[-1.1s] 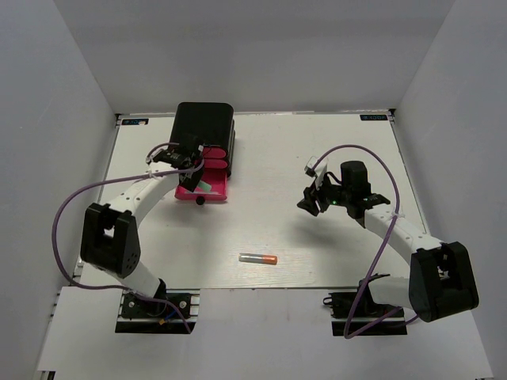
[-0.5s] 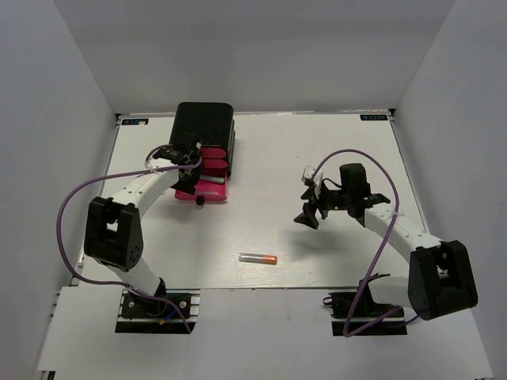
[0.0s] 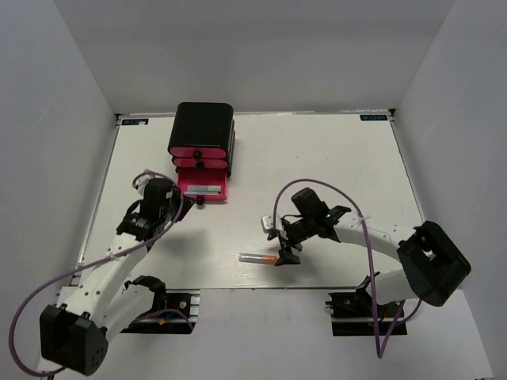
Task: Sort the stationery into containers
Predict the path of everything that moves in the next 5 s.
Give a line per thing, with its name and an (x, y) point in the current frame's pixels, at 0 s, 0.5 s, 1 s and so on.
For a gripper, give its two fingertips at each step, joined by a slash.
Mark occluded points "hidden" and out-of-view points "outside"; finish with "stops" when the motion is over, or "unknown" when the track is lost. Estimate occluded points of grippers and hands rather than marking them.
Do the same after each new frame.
orange-capped highlighter: (258, 258) (252, 245) (240, 224) (212, 187) (202, 180) (201, 180) (201, 180) (202, 174) hidden hidden hidden
pink drawer with black knob: (201, 186) (201, 186) (201, 186) (201, 186) (201, 186) (201, 186) (201, 186) (203, 179) (203, 171) stops
robot's left gripper: (192, 202)/(193, 200) (187, 220)/(194, 210) (191, 234)/(193, 231) (197, 237)/(198, 235) (198, 236)/(200, 232) (201, 229)/(201, 229) (206, 210)/(206, 209) (207, 200)/(209, 190) (211, 190)/(214, 178) (212, 187)/(216, 172) (206, 195)/(207, 192)
robot's right gripper: (274, 263)/(268, 239) (261, 258)/(260, 244) (250, 231)/(249, 225) (217, 186)/(217, 181) (204, 180)/(205, 169) (220, 179)/(220, 179) (273, 186)/(273, 186) (283, 184)/(283, 184) (287, 185)/(287, 185) (290, 183)/(290, 183) (292, 182)/(292, 182)

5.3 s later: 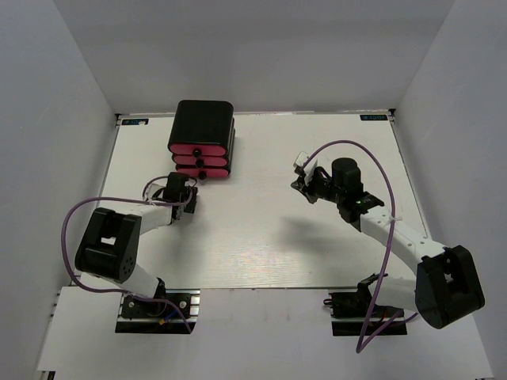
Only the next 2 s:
robot's left gripper: (193, 201)/(195, 192) (186, 191)/(187, 177) (186, 190)/(188, 173) (188, 189)/(190, 169) (193, 205)/(194, 201)
robot's right gripper: (292, 184)/(292, 184) (293, 183)/(293, 183) (293, 183)/(293, 183) (294, 186)/(294, 186) (292, 195)/(298, 185)

